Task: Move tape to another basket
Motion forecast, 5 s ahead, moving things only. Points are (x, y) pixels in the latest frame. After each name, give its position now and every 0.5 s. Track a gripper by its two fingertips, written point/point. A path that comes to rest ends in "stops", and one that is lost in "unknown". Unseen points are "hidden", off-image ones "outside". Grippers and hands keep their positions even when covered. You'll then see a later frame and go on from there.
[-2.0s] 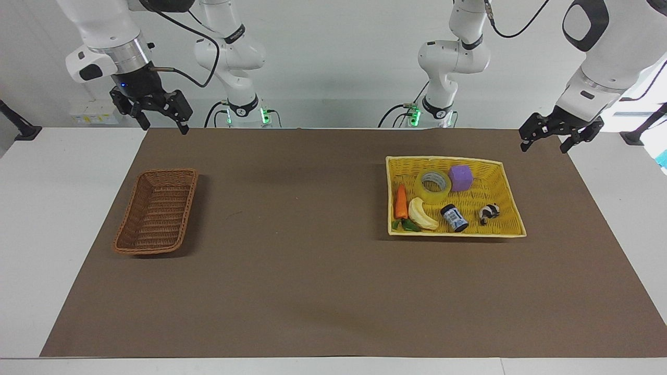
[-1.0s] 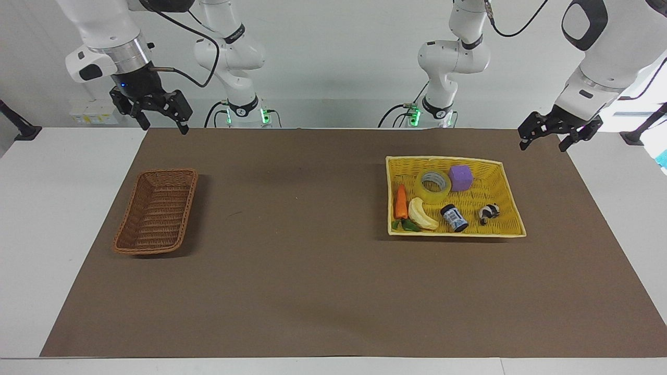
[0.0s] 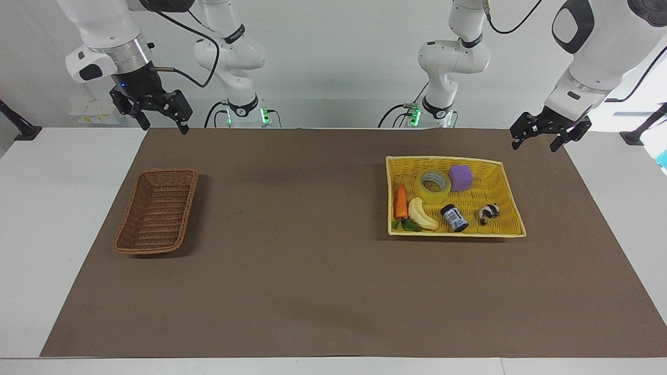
yellow tape roll: (432, 185) (432, 185) (432, 185) (432, 185) (432, 185) (432, 185) (434, 182) (439, 174) (455, 164) (482, 148) (486, 143)
robot's left gripper: (517, 146)/(553, 148) (501, 152)/(536, 154) (472, 160)/(505, 166) (438, 176)/(467, 185) (438, 185)/(463, 197) (441, 190)/(452, 194) (442, 190)/(448, 192) (453, 179)/(459, 182) (476, 161)/(484, 163) (503, 149)/(512, 149) (509, 142)/(517, 141)

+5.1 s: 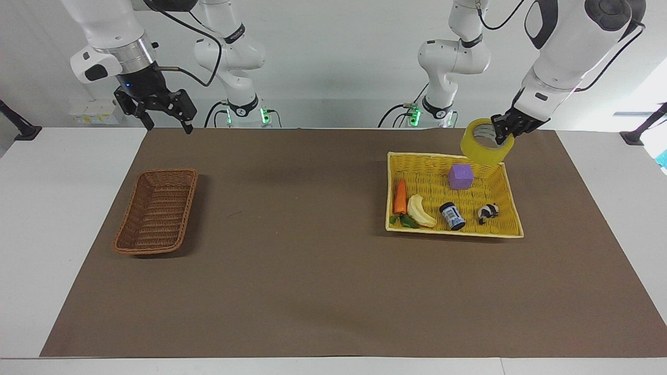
yellow tape roll: (487, 142) (436, 136) (391, 130) (365, 132) (344, 135) (331, 136) (316, 142) (273, 145) (201, 151) (166, 163) (151, 182)
robot's left gripper: (499, 142)/(507, 141) (445, 135)/(452, 134) (398, 128)/(404, 128) (362, 136)/(369, 136) (349, 134)/(355, 134) (342, 136)/(348, 136) (336, 123)/(357, 127) (380, 134)/(403, 134) (435, 152)/(460, 148) (475, 157)/(508, 155) (493, 151)/(531, 154)
robot's right gripper: (153, 128)/(190, 131) (213, 136)/(251, 130) (282, 140)/(314, 130) (305, 137)/(335, 126) (307, 138)/(336, 126) (311, 138)/(329, 130) (300, 146)/(316, 139) (260, 151)/(274, 142) (183, 154)/(196, 146) (146, 165)/(159, 160) (131, 196)/(142, 192)

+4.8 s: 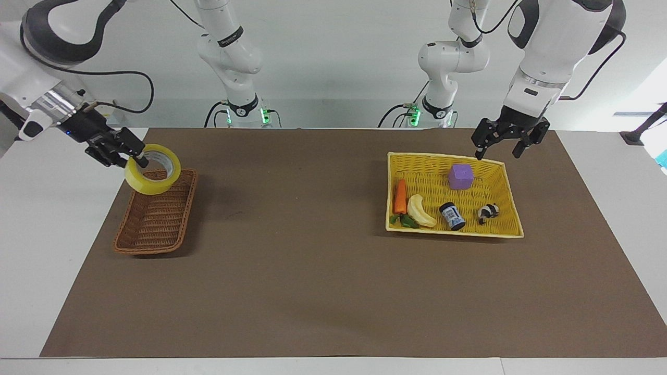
yellow tape roll: (152, 170) (150, 199) (157, 213) stops
robot's left gripper: (488, 155)/(525, 155) (495, 148)/(534, 150) (502, 141)/(539, 142) (501, 134)/(537, 135) (499, 128)/(534, 130) stops
robot's right gripper: (130, 183)/(141, 178) (136, 202)/(147, 199) (145, 215)/(154, 212) (143, 215)/(154, 212) (117, 221)/(141, 217) (120, 201)/(152, 202) (172, 169)/(203, 176) (175, 138)/(207, 146) (145, 116)/(177, 124) (149, 122)/(183, 126) (148, 120)/(182, 125)

